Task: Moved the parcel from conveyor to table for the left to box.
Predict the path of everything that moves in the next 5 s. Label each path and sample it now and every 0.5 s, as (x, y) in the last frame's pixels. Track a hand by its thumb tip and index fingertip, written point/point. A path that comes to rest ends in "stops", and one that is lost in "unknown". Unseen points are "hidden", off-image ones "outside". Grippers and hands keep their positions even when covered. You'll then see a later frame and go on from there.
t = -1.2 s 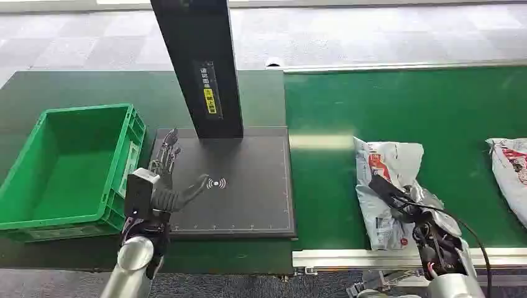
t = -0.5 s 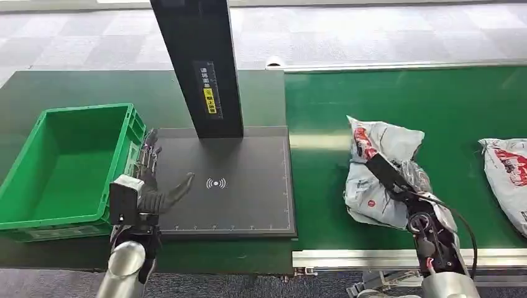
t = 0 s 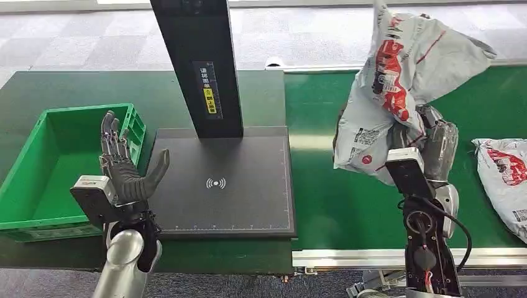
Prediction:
white parcel bag with red print: (399, 95) (299, 160) (252, 184) (242, 181) (243, 184) (243, 184) (243, 184) (243, 185) (243, 185) (238, 183) (215, 163)
white parcel bag with red print: (511, 189) (508, 191) (504, 192) (500, 193) (495, 194) (490, 195) (485, 195) (480, 195) (475, 195) (468, 195) (462, 195)
left robot hand: (166, 151)/(110, 112) (185, 145)/(136, 104) (194, 144)/(149, 103) (197, 147)/(153, 106) (199, 148)/(154, 106) (206, 158)/(174, 115) (212, 168)/(194, 123) (222, 178)/(216, 137) (233, 185)/(234, 155) (225, 181)/(221, 158) (200, 162)/(188, 138)
right robot hand: (398, 125)/(420, 107) (301, 158)/(312, 147) (258, 172)/(262, 152) (249, 173)/(251, 133) (258, 169)/(275, 119) (283, 154)/(315, 107) (309, 140)/(354, 95) (322, 134)/(373, 90) (314, 143)/(357, 99) (301, 152)/(329, 114) (298, 151)/(326, 115)

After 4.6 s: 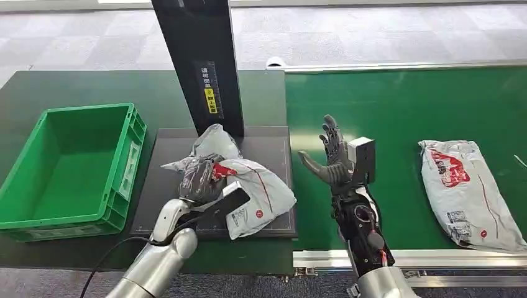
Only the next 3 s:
white parcel bag with red print: (233, 182) (210, 158) (110, 139) (63, 147) (61, 169) (63, 179) (63, 181)
white parcel bag with red print: (467, 195) (461, 195) (455, 195) (449, 195) (442, 195) (435, 195) (428, 195)
white parcel bag: hidden hidden (524, 147) (523, 148) (521, 151) (519, 155) (518, 158)
left robot hand: (222, 179)/(217, 157) (194, 158)/(181, 133) (98, 136)/(78, 119) (67, 136)/(46, 123) (70, 133)/(32, 104) (68, 125)/(7, 115) (125, 134)/(74, 115)
right robot hand: (299, 151)/(327, 115) (297, 151)/(325, 115) (294, 152)/(321, 115) (289, 151)/(317, 114) (285, 152)/(312, 114) (284, 152)/(311, 112) (286, 149)/(314, 108)

